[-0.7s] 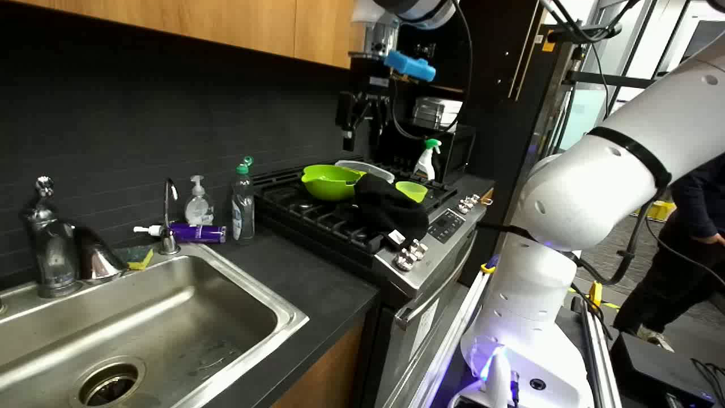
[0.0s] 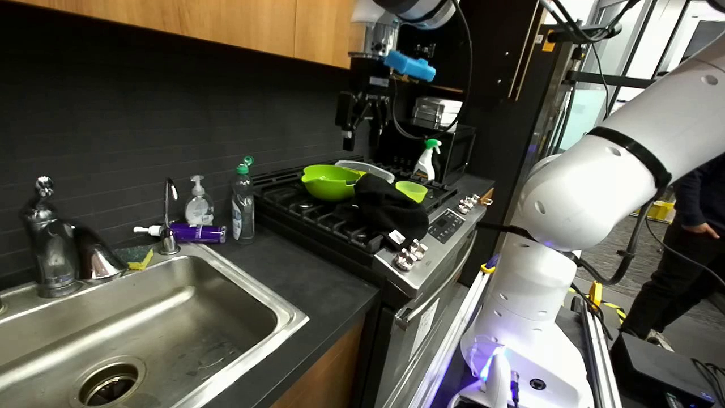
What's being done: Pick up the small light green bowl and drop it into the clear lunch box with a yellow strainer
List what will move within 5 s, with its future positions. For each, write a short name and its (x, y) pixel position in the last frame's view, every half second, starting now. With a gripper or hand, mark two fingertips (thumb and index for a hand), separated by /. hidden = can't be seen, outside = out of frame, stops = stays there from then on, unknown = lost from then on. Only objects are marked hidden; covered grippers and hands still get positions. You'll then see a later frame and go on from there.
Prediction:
black robot gripper: (348, 150)/(375, 145) (386, 151)/(419, 149) (424, 152)/(464, 154) (421, 161)/(460, 169) (397, 164)/(436, 173) (390, 164)/(425, 173) (400, 169)/(433, 178) (410, 174)/(440, 183) (414, 179)/(442, 187) (416, 184)/(442, 190) (419, 189)/(441, 194)

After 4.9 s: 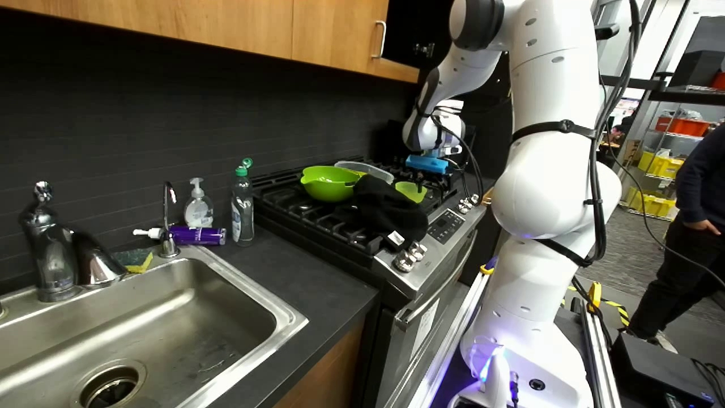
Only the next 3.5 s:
small light green bowl: (411, 192) (414, 192) (416, 191) (419, 175) (413, 159) (394, 165) (375, 171) (365, 175)
black robot gripper: (418, 189)/(442, 194) (422, 189)/(435, 192) (426, 187)/(430, 188) (431, 172)/(436, 173) (427, 154)/(432, 155) (415, 141)/(430, 147) (404, 128)/(427, 138) (398, 121)/(426, 134)
person's hand: (715, 227)/(719, 235) (714, 227)/(719, 235) (713, 227)/(718, 234) (711, 225)/(716, 233) (709, 224)/(713, 232) (704, 225)/(709, 233) (700, 225)/(705, 234) (698, 226)/(702, 235)

